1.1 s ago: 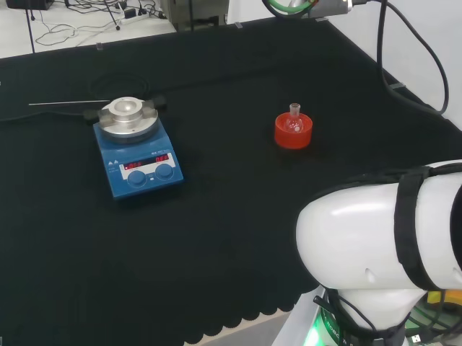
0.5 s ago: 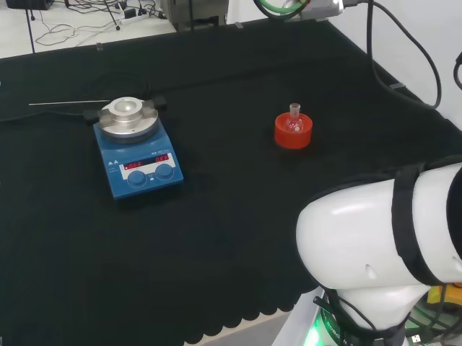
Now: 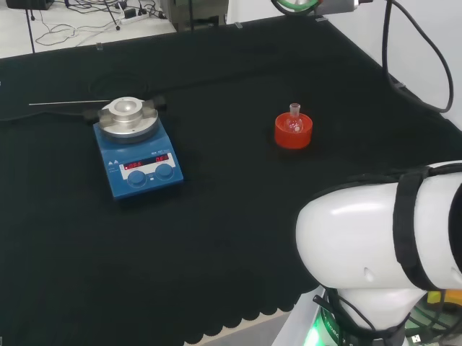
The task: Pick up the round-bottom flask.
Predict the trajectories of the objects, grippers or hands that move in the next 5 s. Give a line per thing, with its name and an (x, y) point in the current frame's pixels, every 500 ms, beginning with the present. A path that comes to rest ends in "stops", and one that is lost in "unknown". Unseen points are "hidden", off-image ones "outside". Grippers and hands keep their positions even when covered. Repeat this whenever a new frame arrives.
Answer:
robot's hand: outside outside (282, 2) (294, 36) (309, 48) (291, 80) (293, 88) (294, 100) (300, 109) stops

